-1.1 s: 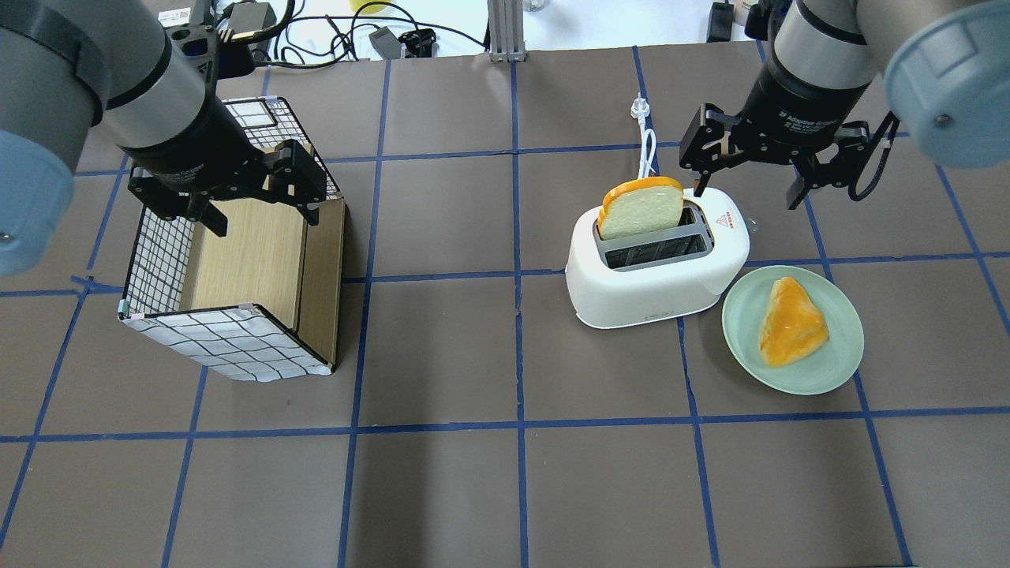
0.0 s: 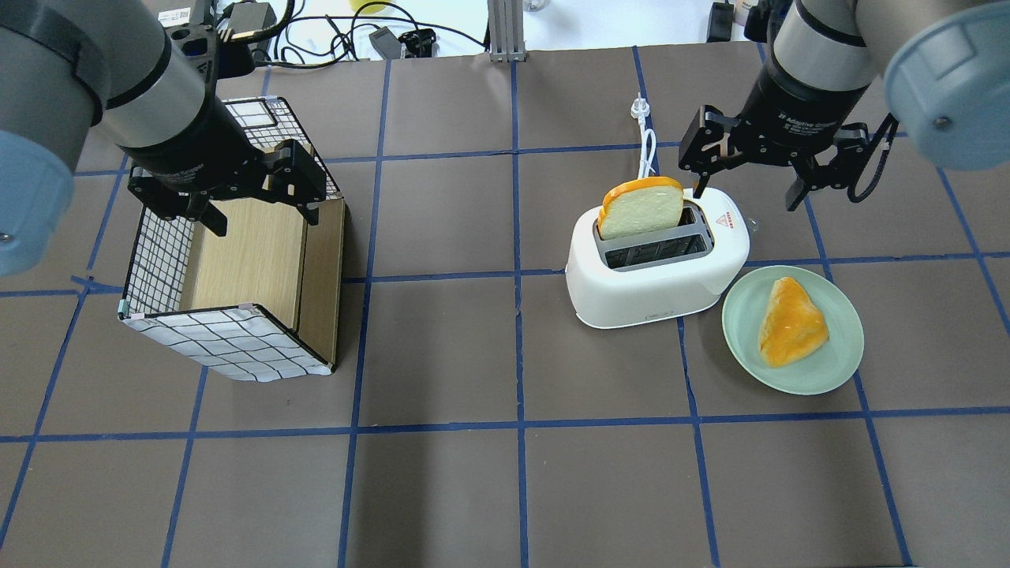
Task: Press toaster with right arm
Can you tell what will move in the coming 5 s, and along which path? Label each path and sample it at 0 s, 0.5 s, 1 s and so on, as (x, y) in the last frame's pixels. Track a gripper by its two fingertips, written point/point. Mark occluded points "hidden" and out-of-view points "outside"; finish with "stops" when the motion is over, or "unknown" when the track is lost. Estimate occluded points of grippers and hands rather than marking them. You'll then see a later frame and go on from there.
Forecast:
robot's right gripper: (700, 192)/(785, 204) (700, 192)/(785, 204) (704, 189)/(788, 201) (720, 194)/(767, 201) (747, 192)/(747, 192) (792, 179)/(792, 179) (800, 196)/(800, 196) (764, 225)/(764, 225) (754, 238)/(754, 238) stops

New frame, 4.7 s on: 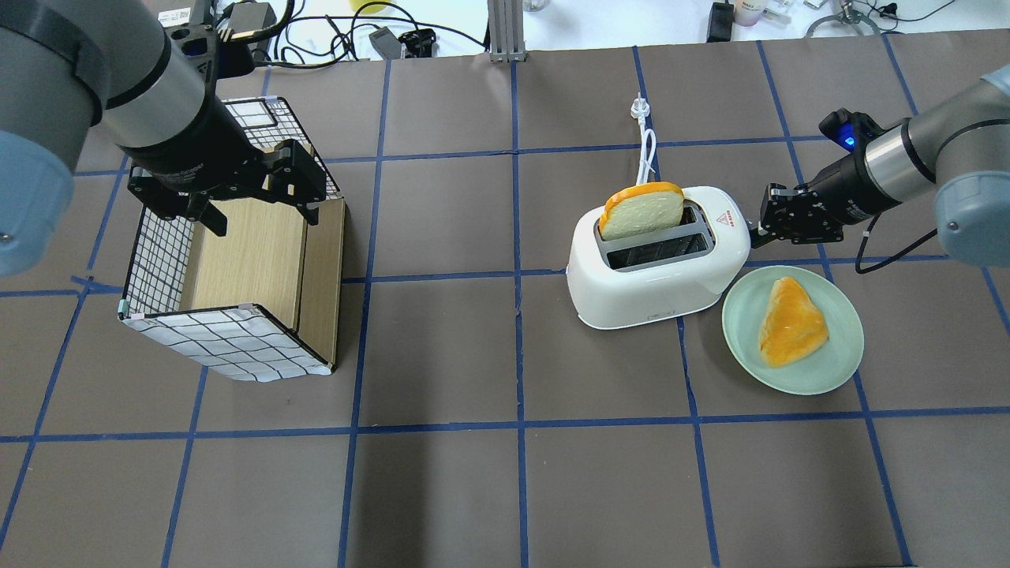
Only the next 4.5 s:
robot's right gripper: (751, 239)/(752, 239) (749, 242)/(749, 242) (746, 245)/(746, 245) (747, 243)/(747, 244) (756, 232)/(759, 234) (769, 207)/(817, 231) (821, 181)/(891, 204) (791, 169)/(870, 181) (715, 174)/(796, 185) (704, 183)/(786, 194)

